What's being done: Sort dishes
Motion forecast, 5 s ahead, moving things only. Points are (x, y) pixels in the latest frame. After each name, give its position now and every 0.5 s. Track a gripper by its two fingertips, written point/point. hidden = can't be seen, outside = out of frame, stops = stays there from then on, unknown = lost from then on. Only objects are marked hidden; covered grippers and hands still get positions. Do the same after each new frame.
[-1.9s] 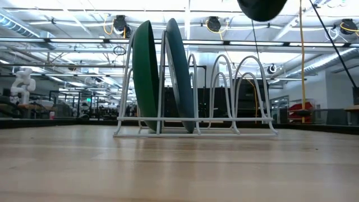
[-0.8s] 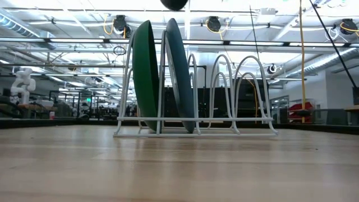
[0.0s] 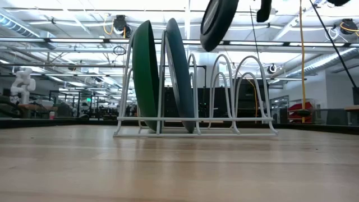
small dark blue plate: (220, 15) (214, 35) (210, 66) (211, 66) (211, 67) (212, 68) (213, 70) (214, 72) (213, 74) (211, 76) (212, 84)
robot's right gripper: outside outside (209, 29)/(209, 29) (208, 34)/(208, 36) (202, 20)/(204, 25) (203, 24)/(207, 31) (202, 24)/(206, 30) (201, 26)/(207, 35) (200, 26)/(208, 37) (190, 34)/(200, 41) (188, 29)/(197, 35)

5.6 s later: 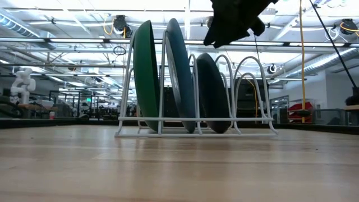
small black plate: hidden hidden hidden hidden hidden hidden (297, 0) (273, 0) (244, 0) (214, 0) (228, 29)
robot's right gripper: (204, 44)/(213, 47) outside/(229, 6) outside outside outside outside outside outside outside outside outside

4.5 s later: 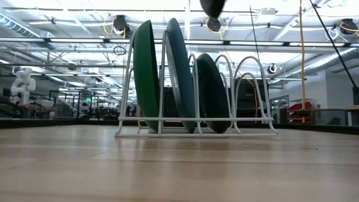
small black plate: (214, 0) (228, 29) (242, 58) (243, 76) (244, 94) stops
robot's left gripper: outside outside outside outside outside outside outside (86, 8)/(86, 8) (87, 26)/(87, 26) (89, 37)/(89, 37) (86, 45)/(86, 45)
robot's right gripper: outside outside (250, 25)/(250, 25) (245, 47)/(245, 49) (243, 43)/(244, 52) (250, 8)/(248, 17) outside (271, 2)/(271, 2) (286, 21)/(286, 21) (279, 32)/(279, 32) (292, 33)/(292, 33)

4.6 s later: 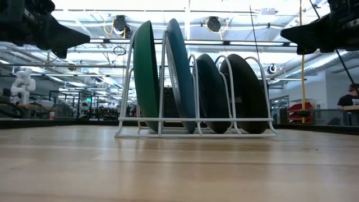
robot's left gripper: (89, 38)/(89, 38) (85, 46)/(85, 46) (83, 51)/(83, 51) (85, 59)/(85, 59) (85, 59)/(85, 58) (76, 26)/(73, 24) (80, 37)/(78, 36) (89, 45)/(87, 44) stops
robot's right gripper: (281, 32)/(281, 32) (293, 36)/(293, 36) (298, 35)/(298, 35) (295, 34)/(295, 34) (295, 35)/(295, 35) (295, 35)/(295, 35) (295, 35)/(295, 35) (295, 35)/(295, 35) (295, 35)/(295, 35) (291, 38)/(291, 38) (289, 40)/(289, 40)

